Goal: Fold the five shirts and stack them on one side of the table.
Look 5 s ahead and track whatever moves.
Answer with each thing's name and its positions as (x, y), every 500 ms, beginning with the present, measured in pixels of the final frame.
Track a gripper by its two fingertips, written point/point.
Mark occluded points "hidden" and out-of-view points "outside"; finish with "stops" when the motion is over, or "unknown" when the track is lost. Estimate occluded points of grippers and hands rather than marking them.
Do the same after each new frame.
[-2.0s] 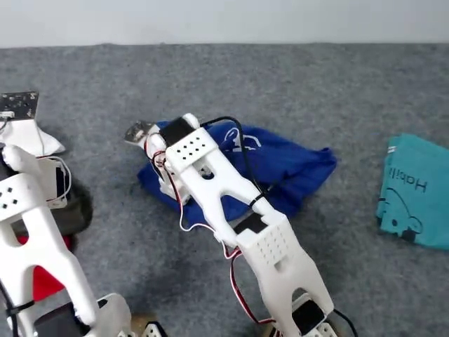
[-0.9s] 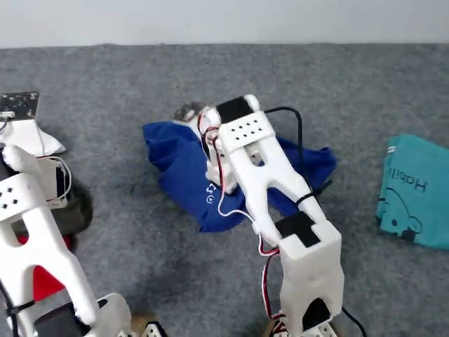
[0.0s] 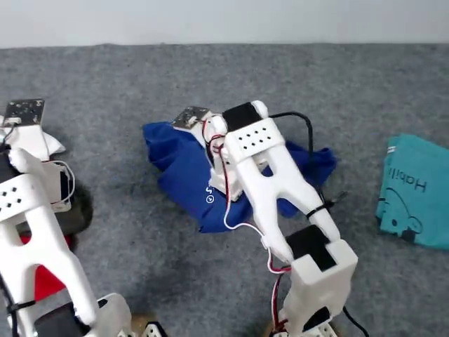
blue printed shirt: (233, 174) (233, 174) (233, 174) (233, 175) (234, 178) (236, 182) (238, 186) (239, 189) (244, 191) (250, 191) (256, 192)
left gripper: (63, 204)/(54, 207) (63, 204)/(54, 207) (63, 204)/(54, 207) (63, 204)/(54, 207) (63, 204)/(54, 207) (63, 204)/(54, 207) (63, 204)/(54, 207) (63, 204)/(54, 207) (91, 208)/(80, 207) (139, 215)/(123, 208) (186, 222)/(167, 208)
right gripper: (219, 195)/(236, 185) (204, 179)/(222, 169) (193, 175)/(210, 164) (192, 185)/(204, 177) (203, 194)/(208, 190) (222, 210)/(228, 206) (242, 226)/(248, 222) (257, 240)/(262, 237) (281, 241)/(286, 239) (313, 233)/(319, 233) (346, 226)/(351, 227)

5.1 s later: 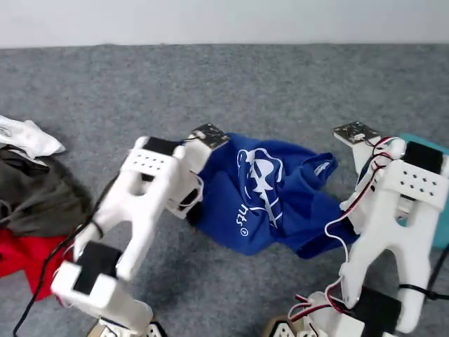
blue printed shirt: (257, 192) (257, 192) (257, 192) (260, 173) (261, 146) (268, 131) (276, 158) (272, 199) (259, 186) (247, 171) (243, 170)
left gripper: (195, 223)/(175, 209) (202, 226)/(188, 216) (203, 216)/(195, 211) (172, 172)/(166, 170) (127, 106)/(122, 107) (83, 81)/(77, 84) (69, 120)/(64, 125) (82, 155)/(77, 161) (130, 138)/(125, 139) (142, 108)/(137, 108) (146, 111)/(140, 111)
right gripper: (352, 224)/(358, 225) (352, 224)/(358, 225) (352, 224)/(358, 225) (370, 194)/(376, 196) (398, 135)/(404, 137) (434, 63)/(440, 66) outside (443, 125)/(448, 128) (404, 73)/(410, 71) (353, 47)/(359, 42) (326, 54)/(332, 51)

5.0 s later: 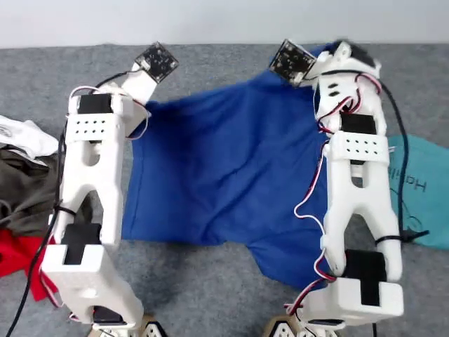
blue printed shirt: (243, 170) (242, 197) (242, 206) (242, 209) stops
left gripper: (146, 111)/(140, 111) (145, 147)/(139, 147) (139, 190)/(133, 188) (140, 216)/(132, 213) (142, 218)/(123, 211) (135, 201)/(113, 194) (131, 206)/(109, 199) (121, 209)/(100, 203) (114, 208)/(93, 204) stops
right gripper: (326, 54)/(332, 51) (318, 131)/(323, 128) (326, 179)/(331, 178) (330, 233)/(336, 233) (335, 259)/(343, 261) (327, 257)/(345, 261) (297, 259)/(317, 258) (276, 265)/(296, 259) (272, 266)/(288, 258) (271, 263)/(282, 256) (272, 264)/(278, 260)

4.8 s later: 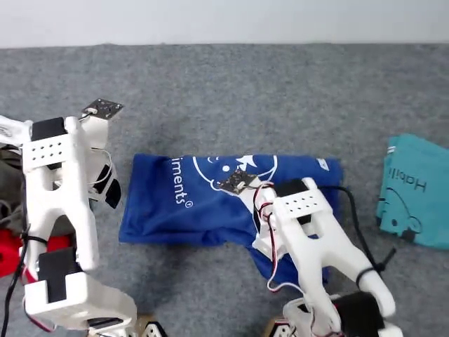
left gripper: (114, 208)/(93, 204) (114, 208)/(93, 204) (133, 200)/(116, 196) (135, 213)/(125, 210) (126, 216)/(120, 213) (131, 192)/(125, 190) (141, 168)/(135, 166) (132, 161)/(126, 161) (144, 164)/(139, 162) (201, 184)/(194, 180) (257, 245)/(251, 238)
right gripper: (273, 263)/(279, 259) (271, 265)/(276, 262) (275, 236)/(280, 233) (282, 224)/(288, 222) (294, 220)/(299, 218) (298, 199)/(304, 197) (299, 174)/(305, 172) (309, 169)/(314, 168) (300, 171)/(306, 170) (353, 169)/(359, 169) (383, 207)/(389, 209)

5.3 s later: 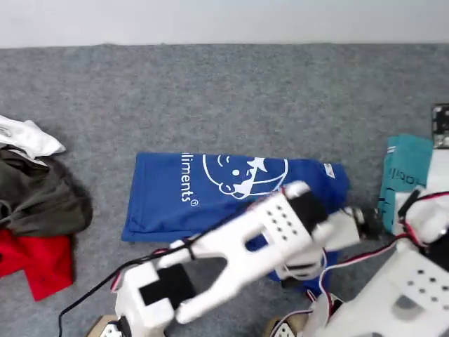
blue printed shirt: (246, 210) (246, 210) (245, 208) (240, 201) (235, 195) stops
left gripper: (289, 288)/(284, 279) (294, 292)/(295, 276) (292, 278)/(292, 272) (279, 244)/(277, 238) (271, 207)/(267, 202) (259, 196)/(254, 192) (266, 189)/(257, 180) (274, 193)/(262, 180) (274, 205)/(262, 191) (274, 216)/(262, 201) (262, 216)/(251, 204)
right gripper: (395, 235)/(401, 239) (391, 241)/(397, 245) stops

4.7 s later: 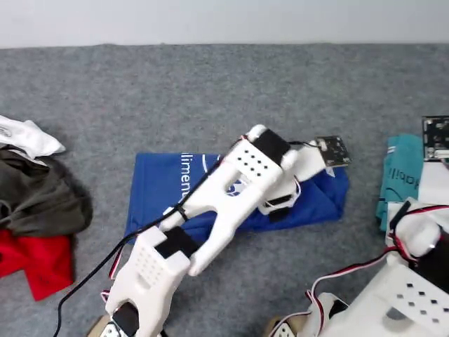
blue printed shirt: (233, 194) (232, 194) (232, 194) (232, 194) (232, 194) (232, 194) (232, 194) (232, 194) (230, 194) (225, 193) (218, 191)
left gripper: (274, 221)/(262, 206) (254, 213)/(244, 204) (252, 200)/(246, 195) (265, 201)/(260, 195) (259, 202)/(254, 197) (248, 192)/(242, 188) (209, 175)/(197, 171) (169, 179)/(149, 174) (148, 193)/(123, 188) (142, 192)/(128, 189) (140, 187)/(134, 185)

